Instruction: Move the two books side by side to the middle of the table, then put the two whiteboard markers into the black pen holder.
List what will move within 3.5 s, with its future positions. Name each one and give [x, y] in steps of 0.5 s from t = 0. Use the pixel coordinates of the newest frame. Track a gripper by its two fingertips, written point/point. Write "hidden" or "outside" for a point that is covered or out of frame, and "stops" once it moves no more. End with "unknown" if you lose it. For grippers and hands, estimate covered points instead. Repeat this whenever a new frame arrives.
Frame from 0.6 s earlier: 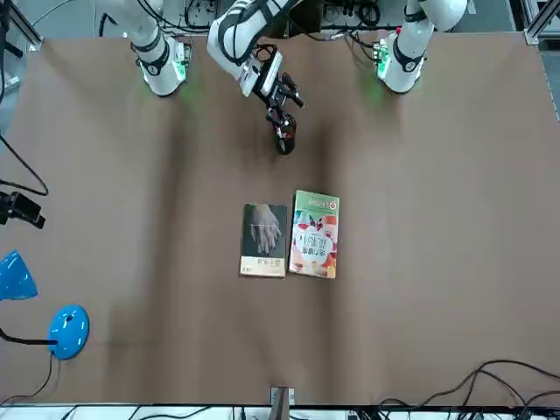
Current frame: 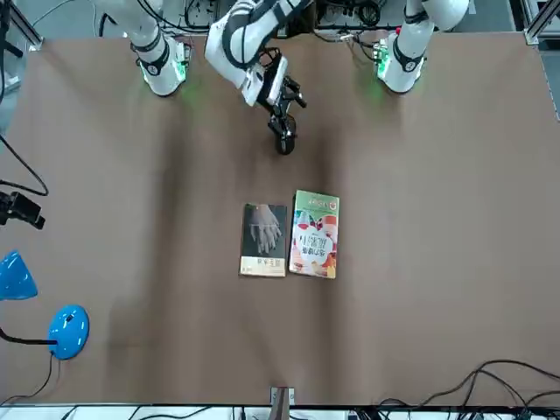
right gripper: [280, 137]/[293, 134] [304, 152]/[318, 149] [344, 161]/[359, 159] [409, 163]/[424, 162] [474, 164]/[489, 165] outside outside outside

